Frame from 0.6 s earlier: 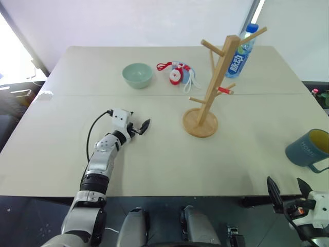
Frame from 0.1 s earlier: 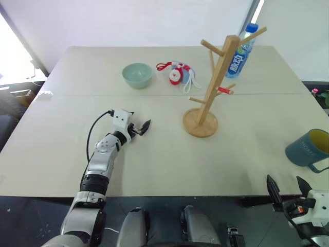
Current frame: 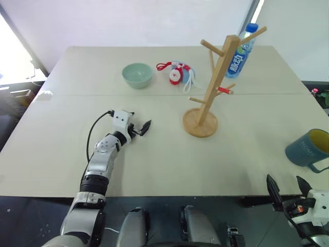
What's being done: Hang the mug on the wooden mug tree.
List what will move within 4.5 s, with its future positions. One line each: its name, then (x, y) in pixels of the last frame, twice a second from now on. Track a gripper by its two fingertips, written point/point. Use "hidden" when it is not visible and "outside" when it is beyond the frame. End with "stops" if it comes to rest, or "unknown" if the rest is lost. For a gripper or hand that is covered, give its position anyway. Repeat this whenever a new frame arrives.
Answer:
dark teal mug with yellow interior: (310, 149) (310, 148) (310, 148) (308, 146) (307, 145) (300, 148) (251, 142) (218, 124) (206, 106) (198, 105)
left gripper: (135, 113)/(151, 120) (161, 128)/(172, 144) (187, 143)/(193, 167) (194, 144)/(199, 171) (194, 143)/(200, 170) (192, 141)/(197, 166) (177, 134)/(184, 156) (168, 126)/(176, 147) (163, 113)/(172, 133) (163, 106)/(172, 127)
right gripper: (268, 174)/(296, 175) (290, 170)/(311, 171) (311, 166)/(326, 166) (318, 165)/(328, 163) (316, 162)/(325, 160) (310, 157)/(315, 154) (269, 135)/(272, 133) (235, 111)/(238, 108) (220, 92)/(223, 89) (212, 93)/(227, 76)

